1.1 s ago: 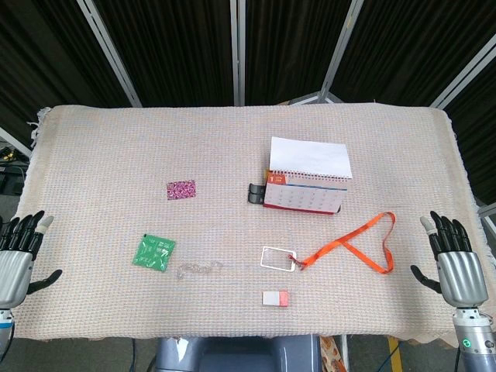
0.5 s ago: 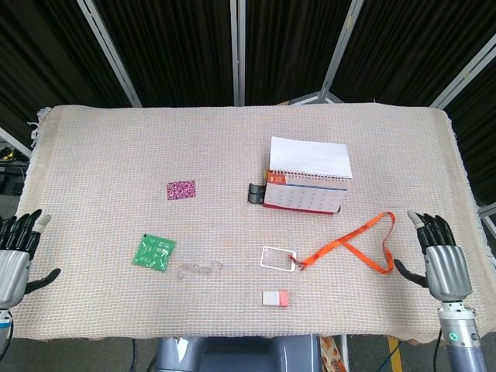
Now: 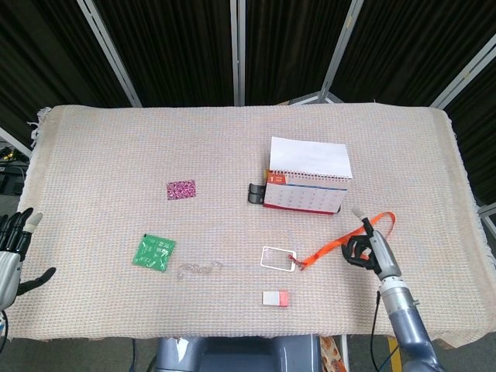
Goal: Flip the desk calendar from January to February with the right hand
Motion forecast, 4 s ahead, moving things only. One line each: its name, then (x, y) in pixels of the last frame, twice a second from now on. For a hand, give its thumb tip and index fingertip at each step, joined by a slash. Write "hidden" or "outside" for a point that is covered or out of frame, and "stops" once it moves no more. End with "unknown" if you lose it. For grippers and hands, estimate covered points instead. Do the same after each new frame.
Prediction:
left robot hand: (54, 269)/(40, 215) (54, 269)/(40, 215) (54, 268)/(40, 214) (55, 268)/(41, 214) (55, 268)/(41, 214) (53, 268)/(40, 214) (57, 269)/(45, 215) (60, 268)/(50, 214) (60, 268)/(50, 214)
right robot hand: (343, 246)/(354, 210) (323, 255)/(332, 214) (322, 251)/(332, 212) (320, 248)/(330, 210) (311, 243)/(322, 206) (304, 232)/(315, 196) (326, 197)/(331, 164) (330, 196)/(342, 148) (327, 202)/(336, 153)

